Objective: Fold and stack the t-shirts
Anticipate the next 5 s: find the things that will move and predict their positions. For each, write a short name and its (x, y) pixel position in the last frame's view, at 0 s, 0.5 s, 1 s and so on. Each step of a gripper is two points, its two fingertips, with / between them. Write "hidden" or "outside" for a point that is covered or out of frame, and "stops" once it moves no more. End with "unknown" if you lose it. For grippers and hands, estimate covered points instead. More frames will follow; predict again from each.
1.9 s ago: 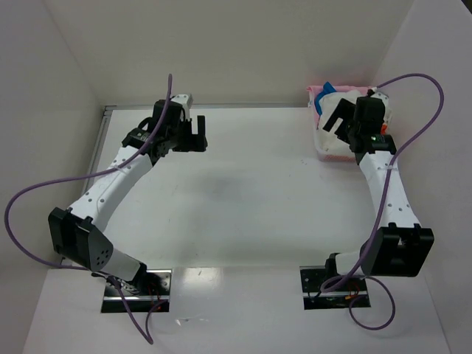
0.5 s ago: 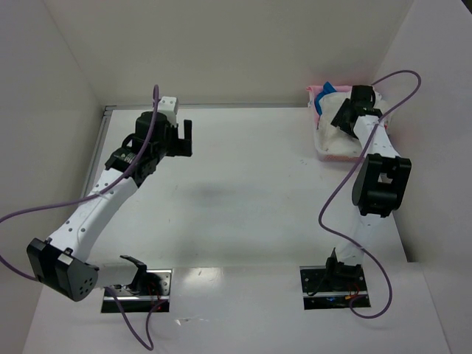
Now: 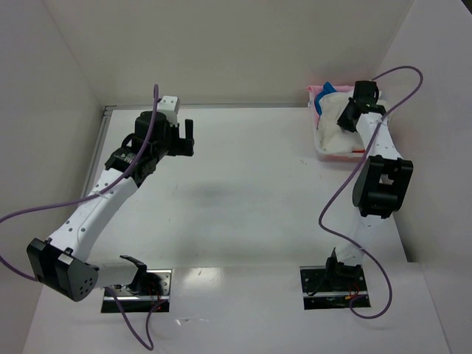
white t-shirt: (352, 122) (352, 122) (352, 123) (351, 123) (349, 121) (330, 119) (237, 148) (256, 146) (228, 128) (235, 135) (237, 146)
robot's left gripper: (168, 138)/(194, 141) (188, 127)/(211, 134) (187, 125)/(209, 134) (185, 133)/(208, 141) (188, 137)/(210, 144) (212, 144)/(229, 153) (246, 120)/(258, 131) (244, 118)/(244, 118) (199, 79)/(199, 79) (198, 95)/(198, 95) (203, 120)/(203, 120)
robot's right gripper: (341, 125)/(344, 127) (306, 78)/(312, 80) (311, 102)/(337, 112) (336, 129)/(360, 136) (345, 134)/(345, 134) (323, 92)/(323, 92) (286, 87)/(286, 87) (288, 93)/(288, 93) (280, 76)/(280, 76) (279, 71)/(279, 71) (276, 79)/(276, 79)

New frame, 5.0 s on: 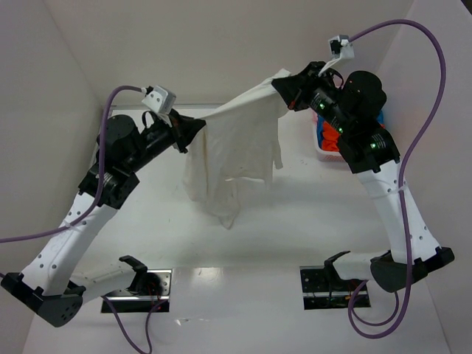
white t-shirt: (237, 147) (234, 145) (230, 136) (231, 140) (246, 161) (290, 160) (297, 166) (296, 169) (296, 169) (296, 167) (240, 121)
robot's left gripper: (203, 120)/(203, 120) (196, 113)/(196, 113) (190, 93)/(190, 93) (194, 100)/(194, 100) (210, 146)/(210, 146) (213, 174)/(226, 183) (250, 172)/(262, 179) (263, 177)/(274, 182) (272, 179)/(279, 181) (270, 173)/(270, 173) (191, 88)/(191, 88)
robot's right gripper: (276, 79)/(276, 79) (275, 81)/(275, 81) (280, 73)/(280, 73) (281, 74)/(281, 74) (279, 106)/(279, 106) (308, 96)/(308, 96) (309, 115)/(309, 115) (317, 116)/(317, 116) (318, 117)/(318, 117) (319, 117)/(319, 117) (325, 78)/(325, 78)

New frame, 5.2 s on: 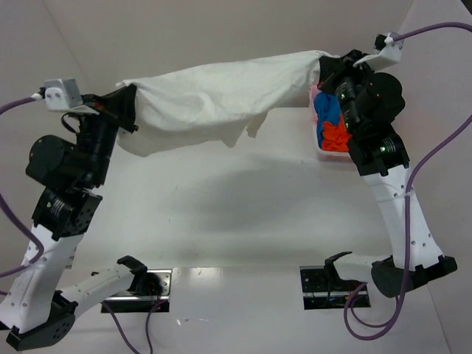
white t-shirt: (214, 100) (212, 122) (224, 127) (247, 140) (234, 142) (217, 157) (205, 177) (200, 193) (202, 202) (202, 219) (200, 222)
robot's left gripper: (137, 84)/(137, 84) (125, 98)/(125, 98) (146, 109)/(146, 109) (175, 166)/(175, 166) (174, 167)/(174, 167) (153, 101)/(153, 101) (171, 130)/(171, 130) (182, 154)/(182, 154) (178, 181)/(178, 181) (169, 203)/(192, 206) (164, 218)/(189, 212)
robot's right gripper: (323, 57)/(323, 57) (322, 48)/(322, 48) (318, 65)/(318, 65) (300, 38)/(300, 38) (295, 45)/(295, 45) (294, 117)/(294, 117) (276, 178)/(296, 184) (261, 157)/(281, 163) (224, 160)/(241, 157) (222, 162)/(241, 158) (234, 158)/(255, 154)

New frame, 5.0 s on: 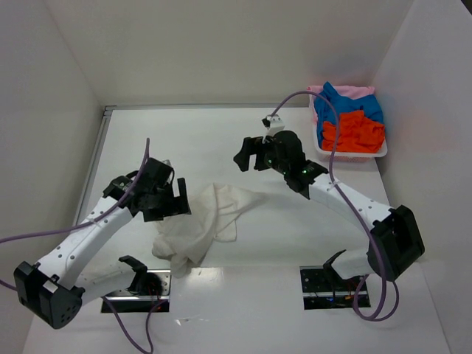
white t-shirt: (200, 222) (200, 222) (201, 221) (202, 214) (199, 164) (169, 151) (186, 184) (194, 188) (199, 189) stops
robot's left gripper: (164, 218)/(189, 212) (168, 228)/(189, 219) (175, 232)/(190, 225) (185, 211)/(185, 211) (169, 123)/(169, 123) (185, 122)/(185, 122) (207, 168)/(207, 168) (224, 164)/(239, 161) (192, 149)/(215, 143) (175, 156)/(198, 150) (171, 159)/(193, 152)
robot's right gripper: (234, 158)/(255, 154) (238, 161)/(259, 157) (238, 162)/(260, 156) (239, 161)/(260, 156) (243, 152)/(266, 148) (240, 146)/(263, 143) (254, 142)/(277, 141) (256, 158)/(278, 154) (253, 170)/(275, 167) (248, 180)/(269, 177) (250, 186)/(269, 183)

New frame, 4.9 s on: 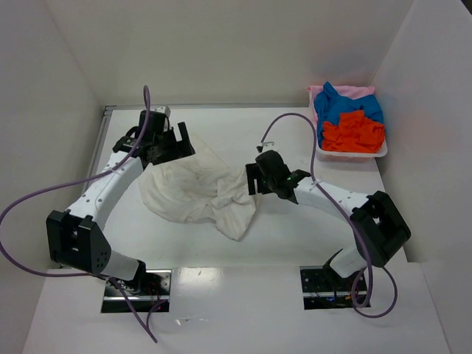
white t-shirt: (199, 189) (199, 189) (199, 189) (199, 189) (199, 189) (199, 188) (199, 188) (199, 187) (199, 187) (201, 178) (205, 129)
robot's left gripper: (172, 158)/(194, 152) (169, 163)/(191, 156) (168, 163)/(190, 156) (168, 162)/(189, 156) (163, 163)/(184, 155) (168, 158)/(186, 150) (156, 158)/(172, 150) (160, 158)/(173, 151) (166, 155)/(169, 153) (162, 146)/(162, 146) (106, 44)/(106, 44)
robot's right gripper: (250, 187)/(269, 184) (242, 186)/(258, 182) (250, 185)/(254, 184) (246, 188)/(261, 185) (259, 185)/(259, 185) (263, 182)/(263, 182) (265, 184)/(265, 184) (265, 184)/(265, 184) (265, 184)/(265, 184) (278, 169)/(278, 169) (309, 78)/(309, 78)

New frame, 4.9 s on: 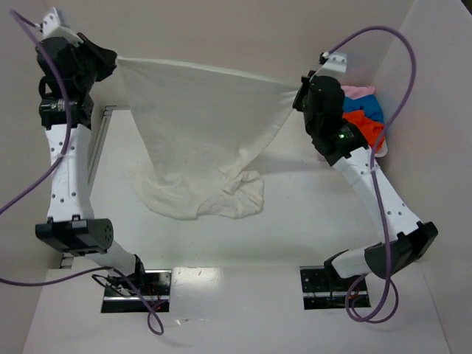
white t-shirt: (204, 131) (209, 120) (211, 118) (239, 139) (241, 151) (217, 167) (197, 181) (193, 190) (196, 189) stops
robot's left gripper: (114, 53)/(114, 53) (95, 47)/(95, 47) (83, 45)/(83, 45) (128, 107)/(128, 107) (147, 164)/(147, 164) (131, 177)/(131, 177) (101, 193)/(122, 173) (131, 157)/(157, 149) (161, 146)/(184, 153) (170, 144)/(190, 155) (173, 138)/(188, 148)
robot's right gripper: (304, 88)/(304, 88) (323, 56)/(323, 56) (338, 53)/(338, 53) (343, 69)/(343, 69) (285, 52)/(285, 52) (209, 80)/(209, 80) (170, 109)/(170, 109) (170, 147)/(170, 147) (179, 121)/(179, 121) (180, 131)/(180, 131) (181, 141)/(181, 141)

